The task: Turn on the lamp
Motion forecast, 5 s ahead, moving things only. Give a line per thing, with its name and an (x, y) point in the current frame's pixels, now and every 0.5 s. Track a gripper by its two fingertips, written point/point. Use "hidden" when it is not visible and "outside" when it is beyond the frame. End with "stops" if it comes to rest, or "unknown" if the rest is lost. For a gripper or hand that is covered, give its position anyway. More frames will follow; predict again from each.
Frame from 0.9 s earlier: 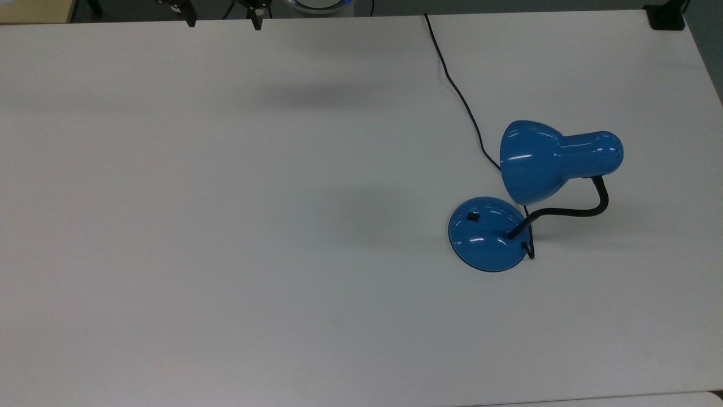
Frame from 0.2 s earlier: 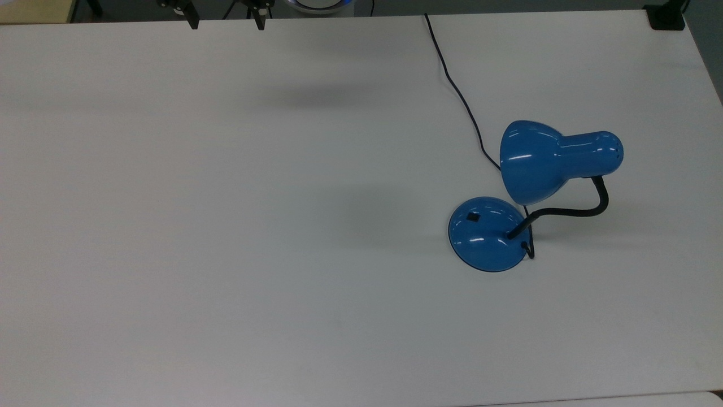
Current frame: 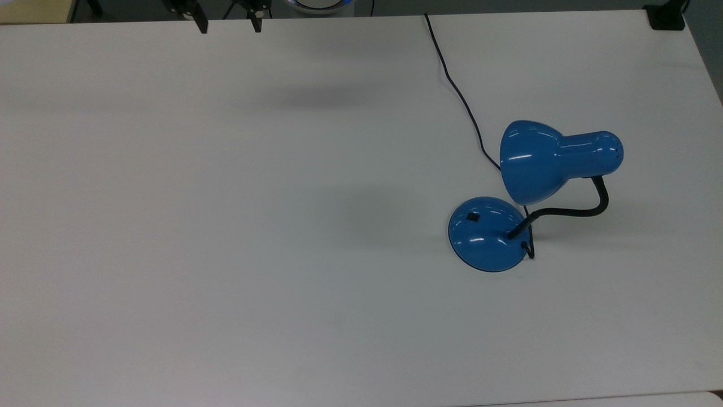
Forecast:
gripper: (208, 24)/(258, 24) (314, 86)/(314, 86) (401, 148)/(401, 148) (454, 191)/(454, 191) (466, 206)/(467, 205) (463, 218)/(463, 217) (475, 217)/(476, 216) (475, 219)/(475, 218) (475, 220)/(476, 220) (475, 220)/(476, 220) (486, 225)/(486, 224)

